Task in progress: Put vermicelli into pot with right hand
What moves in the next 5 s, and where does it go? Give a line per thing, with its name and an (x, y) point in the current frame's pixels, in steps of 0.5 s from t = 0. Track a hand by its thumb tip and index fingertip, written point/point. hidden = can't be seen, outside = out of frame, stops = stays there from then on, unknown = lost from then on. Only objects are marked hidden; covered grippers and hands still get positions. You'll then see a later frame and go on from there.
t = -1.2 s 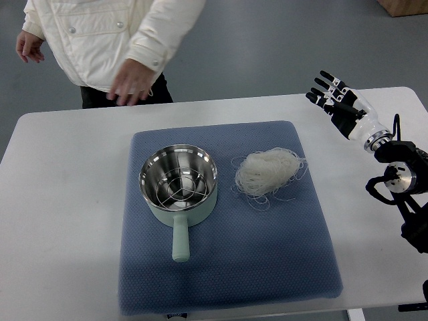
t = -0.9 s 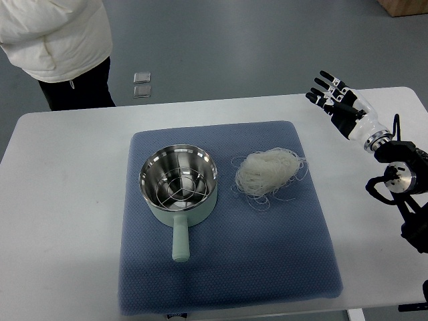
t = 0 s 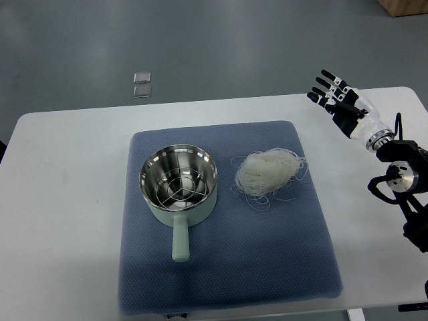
white vermicelli bundle: (268, 173) (268, 173) (268, 173) (268, 173) (268, 173) (268, 173) (264, 167) (243, 140) (189, 143) (172, 170) (178, 174)
black and white robot hand: (308, 94)/(322, 72) (308, 95)/(321, 70) (303, 103)/(312, 70) (289, 135)/(280, 92) (280, 177)/(248, 137) (276, 191)/(241, 159) (275, 179)/(247, 152) (249, 147)/(231, 124) (200, 148)/(174, 127) (183, 172)/(150, 147) (192, 139)/(160, 94)

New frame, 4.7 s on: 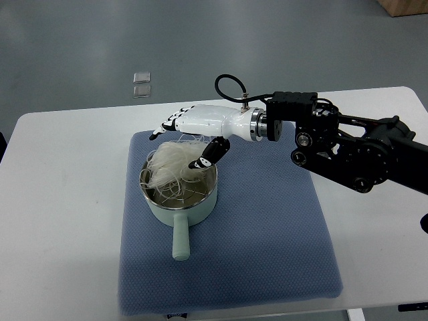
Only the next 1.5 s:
white vermicelli bundle: (176, 165) (180, 179) stops
black and white robot hand: (189, 166)/(150, 138) (194, 122)/(166, 66) (244, 107)/(243, 67) (281, 102)/(298, 78)

